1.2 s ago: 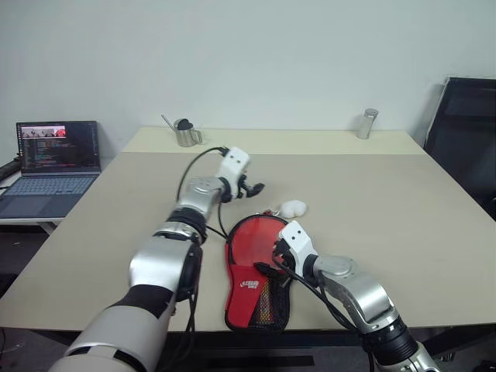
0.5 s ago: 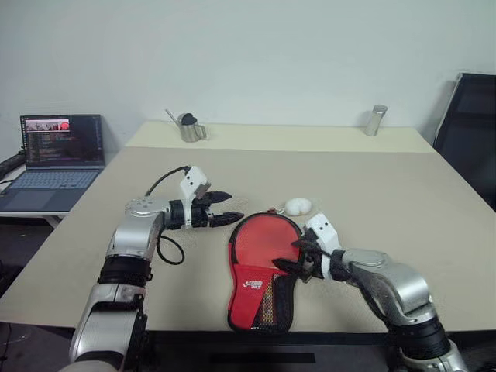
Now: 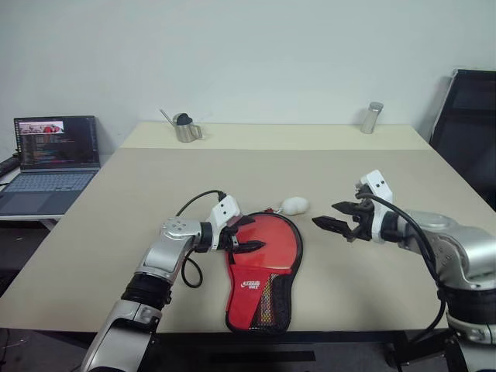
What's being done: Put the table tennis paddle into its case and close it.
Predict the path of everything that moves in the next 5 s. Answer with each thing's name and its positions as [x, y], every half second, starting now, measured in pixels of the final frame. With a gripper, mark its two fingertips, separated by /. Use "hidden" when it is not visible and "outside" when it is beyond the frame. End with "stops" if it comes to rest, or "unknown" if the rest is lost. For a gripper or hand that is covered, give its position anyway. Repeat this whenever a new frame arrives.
white plush zipper charm: [295, 205] [297, 205] [296, 205] [296, 205] [297, 206] [307, 211] [327, 231] [344, 271] [339, 323] [332, 355] [314, 360]
red and black paddle case: [263, 270] [264, 270] [264, 269] [263, 269] [263, 270] [267, 270] [271, 271] [274, 271] stops
left gripper: [266, 244]/[256, 220] [269, 247]/[257, 225] [265, 248]/[254, 226] [265, 249]/[254, 226] [278, 249]/[268, 225] [286, 249]/[276, 225] [291, 250]/[281, 227] [295, 250]/[285, 227] [300, 249]/[290, 227] [309, 248]/[298, 226] [309, 248]/[298, 226]
right gripper: [312, 219]/[331, 205] [284, 208]/[301, 195] [285, 208]/[295, 196] [289, 209]/[292, 199] [289, 210]/[293, 200] [299, 215]/[304, 205] [320, 237]/[326, 226] [336, 279]/[343, 267] [330, 333]/[337, 318] [326, 367]/[334, 349] [323, 368]/[331, 342]

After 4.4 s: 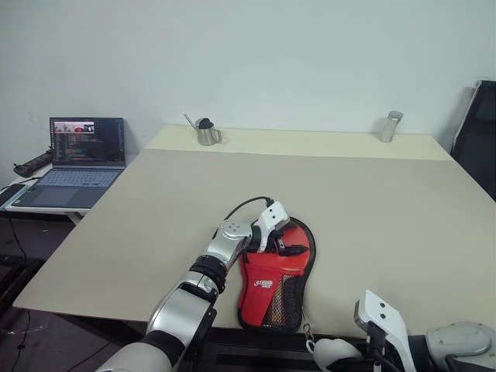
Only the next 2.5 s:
white plush zipper charm: [336, 354] [318, 359] [299, 365] [296, 360] [291, 343] [291, 343]
left gripper: [308, 248]/[298, 226] [309, 248]/[298, 226] [309, 248]/[298, 226] [288, 247]/[277, 225] [250, 240]/[237, 220] [229, 223]/[212, 207]
right gripper: [326, 367]/[335, 350] [323, 368]/[331, 344] [320, 369]/[328, 337] [305, 306]/[316, 276] [287, 219]/[301, 209] [282, 220]/[298, 210]

